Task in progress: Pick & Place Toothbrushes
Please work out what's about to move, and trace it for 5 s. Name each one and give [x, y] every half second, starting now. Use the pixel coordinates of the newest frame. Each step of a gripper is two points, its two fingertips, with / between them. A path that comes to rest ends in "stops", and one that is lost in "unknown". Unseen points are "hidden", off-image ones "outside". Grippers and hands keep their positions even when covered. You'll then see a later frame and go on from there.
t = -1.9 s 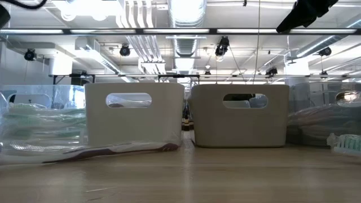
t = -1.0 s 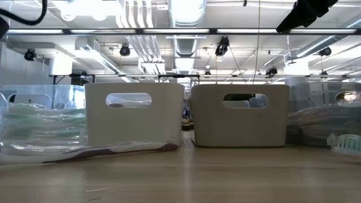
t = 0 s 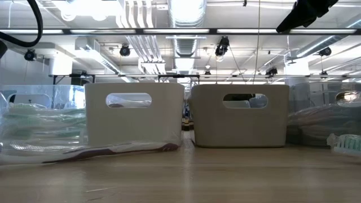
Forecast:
wrapped green toothbrush: hidden hidden hidden hidden hidden [56, 43] [65, 56] [69, 68] [67, 85] [66, 99] [66, 103]
robot's left gripper: outside outside outside [47, 50]/[50, 46] [74, 40]/[76, 38] [75, 49]/[77, 48] [82, 59]/[84, 58] [83, 71]/[84, 70] [78, 85]/[79, 85] [80, 99]/[81, 98] [79, 109]/[80, 108]

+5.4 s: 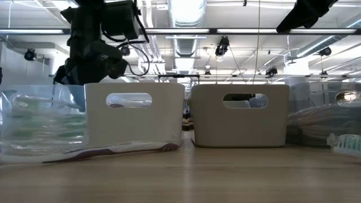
robot's left gripper: [84, 108]/[88, 107] [87, 98]/[93, 92] [81, 85]/[87, 79] [93, 55]/[99, 45] [101, 43]/[104, 33] [116, 38]/[116, 30] [133, 29]/[134, 27] stops
robot's right gripper: [278, 31]/[277, 32] [278, 31]/[277, 32] [278, 31]/[277, 32] [280, 47]/[280, 47] [278, 83]/[278, 83] [283, 106]/[280, 104] [270, 111]/[265, 110] [276, 119]/[270, 119] [280, 122]/[273, 125] [278, 127]/[270, 128] [277, 135]/[271, 135]

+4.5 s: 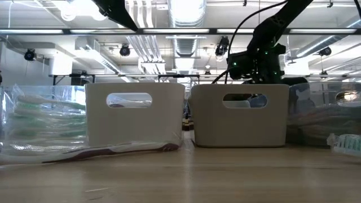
wrapped purple toothbrush: hidden hidden hidden hidden hidden [249, 86] [235, 38] [232, 11] [228, 8] [224, 6] [221, 3]
robot's left gripper: [134, 29]/[135, 29] [134, 29]/[136, 29] [134, 29]/[136, 29] [134, 29]/[136, 29] [134, 30]/[135, 30] [132, 32]/[133, 32] [131, 34]/[133, 32] [151, 37]/[152, 34] [177, 7]/[177, 2] outside outside
robot's right gripper: [278, 127]/[270, 128] [277, 135]/[271, 135] [275, 134]/[273, 134] [275, 128]/[275, 128] [269, 111]/[268, 111] [255, 89]/[255, 89] [248, 51]/[247, 51] [233, 20]/[232, 21] outside/[223, 0] [220, 1]/[220, 1] [220, 0]/[219, 1]

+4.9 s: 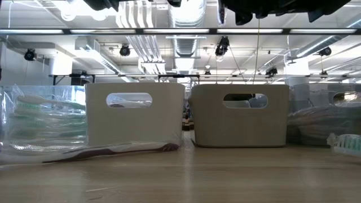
wrapped purple toothbrush: [221, 3] [221, 3] [221, 3] [220, 3] [208, 7] [182, 16] [152, 27] [140, 48] [142, 68] [143, 80] [143, 90]
robot's left gripper: outside outside outside outside outside [177, 14]/[178, 13] [157, 24]/[159, 23] [146, 56]/[148, 55] [147, 74]/[149, 73] [147, 86]/[149, 85] [147, 97]/[149, 96]
robot's right gripper: [220, 1]/[220, 1] outside outside outside/[218, 2] [231, 15]/[227, 21] [255, 28]/[251, 36] [257, 39]/[254, 45] stops

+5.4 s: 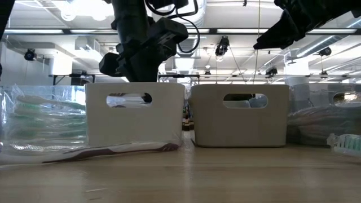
wrapped purple toothbrush: [143, 95] [142, 103] [139, 104] stops
robot's left gripper: [148, 98]/[150, 97] [141, 110]/[144, 109] [140, 108]/[149, 104] [140, 77]/[150, 69] [143, 39]/[150, 29] [140, 1]/outside outside outside outside [134, 5]/[134, 0] [134, 7]/[134, 2]
robot's right gripper: [257, 42]/[254, 48] [257, 43]/[254, 48] [257, 43]/[254, 48] [257, 42]/[254, 49] [255, 38]/[252, 45] [235, 14]/[234, 22] [235, 40]/[237, 46] [284, 17]/[281, 29] outside outside outside

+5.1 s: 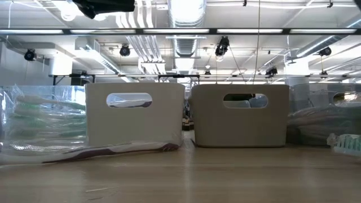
wrapped teal-bristled toothbrush: [351, 145] [350, 144] [343, 92] [336, 41] hidden hidden hidden hidden hidden hidden hidden
robot's left gripper: [134, 7]/[134, 2] [134, 7]/[134, 2] [134, 7]/[134, 2] [134, 7]/[134, 2] [133, 8]/[134, 1] [133, 8]/[134, 1] [131, 6]/outside outside outside outside outside

